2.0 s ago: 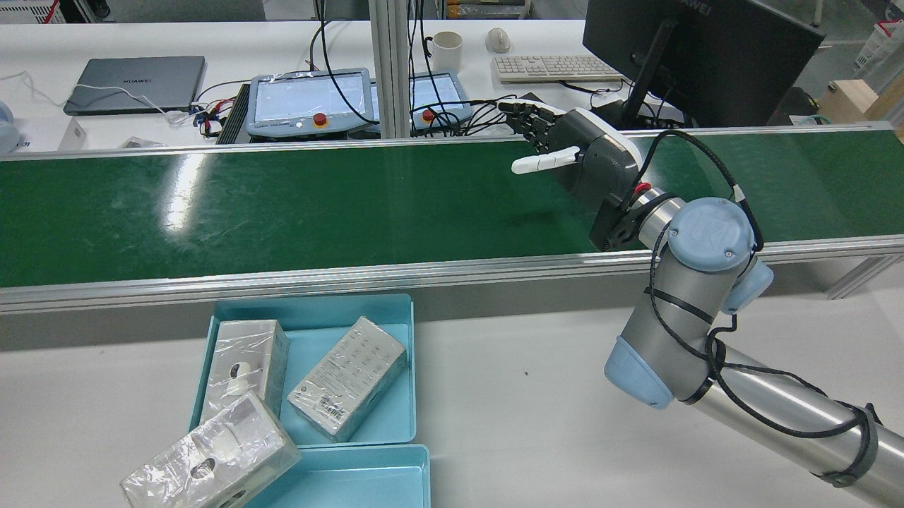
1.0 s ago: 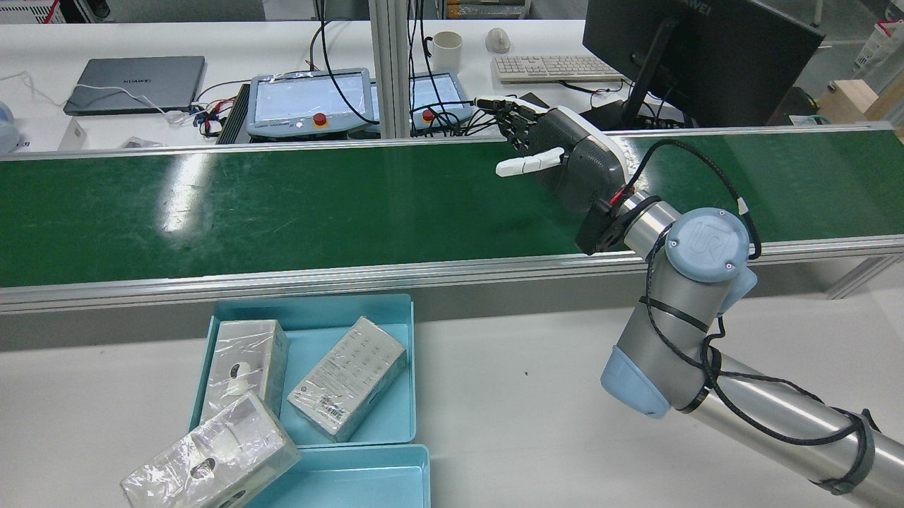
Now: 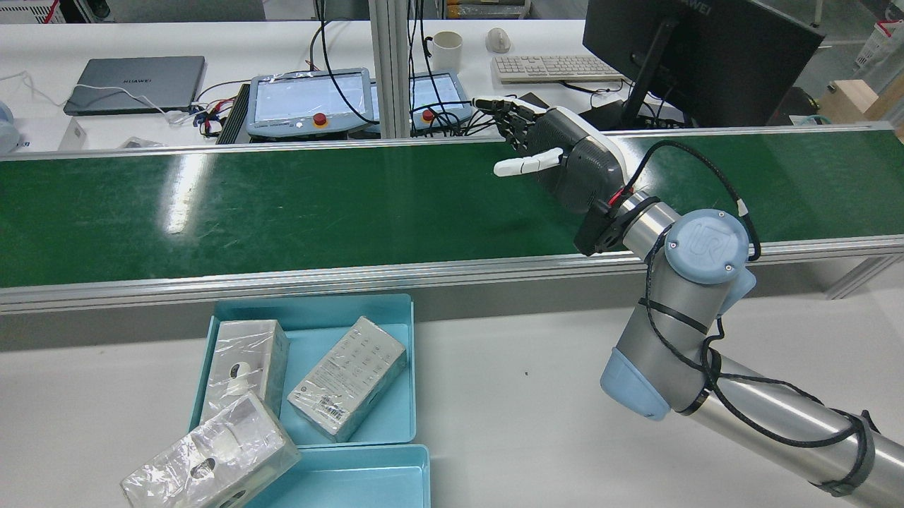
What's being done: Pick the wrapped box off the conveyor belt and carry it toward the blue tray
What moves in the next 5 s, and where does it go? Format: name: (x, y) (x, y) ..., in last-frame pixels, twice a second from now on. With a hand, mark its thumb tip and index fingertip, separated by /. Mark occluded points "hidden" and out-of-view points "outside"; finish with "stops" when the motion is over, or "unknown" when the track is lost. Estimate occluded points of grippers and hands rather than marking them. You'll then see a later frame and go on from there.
plastic-wrapped white box: hidden (0, 183) (0, 182) (4, 180) (23, 179) (44, 178) (65, 176) (88, 175) (113, 174) (142, 173) (170, 172)
five-fingered robot hand: (496, 169)/(473, 102) (497, 175)/(476, 108) (494, 181)/(476, 117) (494, 179)/(476, 116) (498, 173)/(486, 109) (501, 169)/(494, 103) (497, 179)/(487, 110) (487, 185)/(473, 117) stops

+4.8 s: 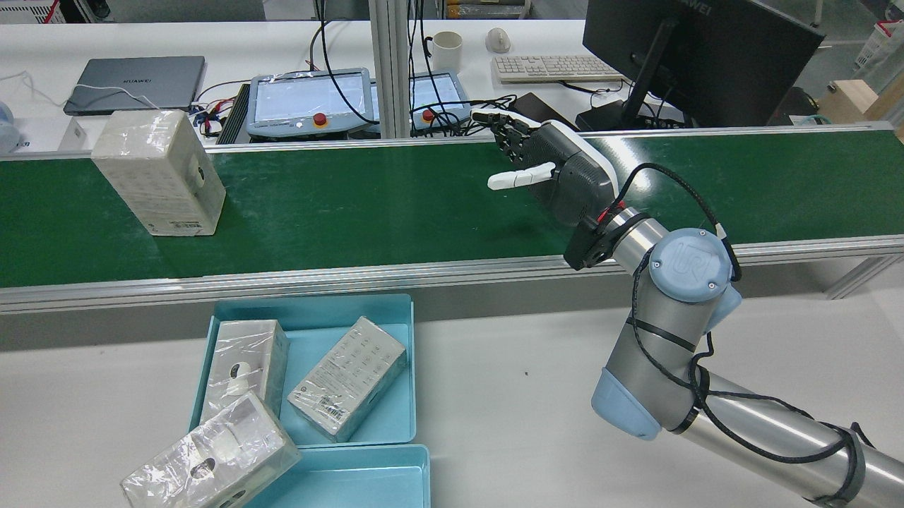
plastic-wrapped white box: (160, 172) (186, 171) (213, 169) (242, 169) (270, 168) (296, 167) (323, 165) (349, 164) (376, 164) (404, 163) (432, 161)

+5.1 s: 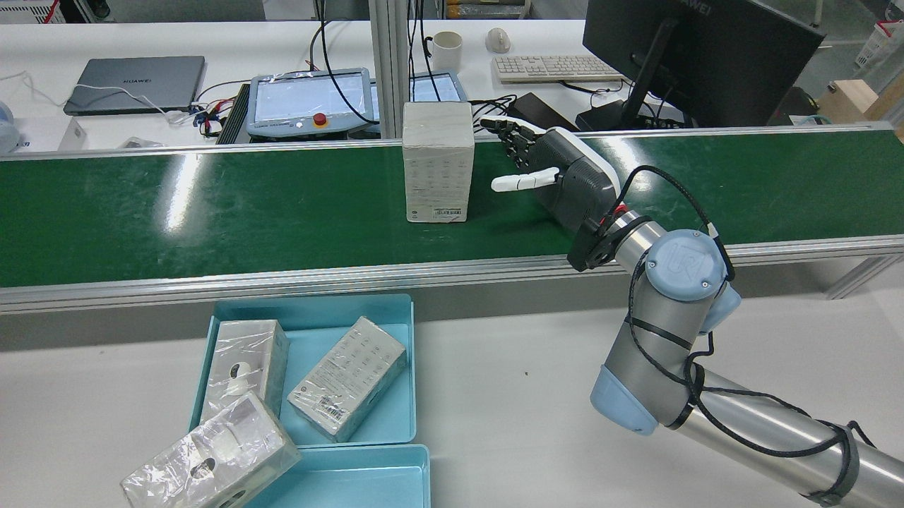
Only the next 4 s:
plastic-wrapped white box: (438, 161) (465, 159) (492, 158) (444, 173) (397, 187) (347, 213) (287, 281) (256, 329) (240, 348)
five-fingered robot hand: (493, 185)/(482, 123) (496, 185)/(484, 123) (493, 183)/(487, 124) (451, 204)/(442, 128) (408, 225)/(396, 132) (363, 254)/(347, 148) (305, 317)/(280, 213) (273, 300)/(246, 212) (333, 245)/(307, 167)

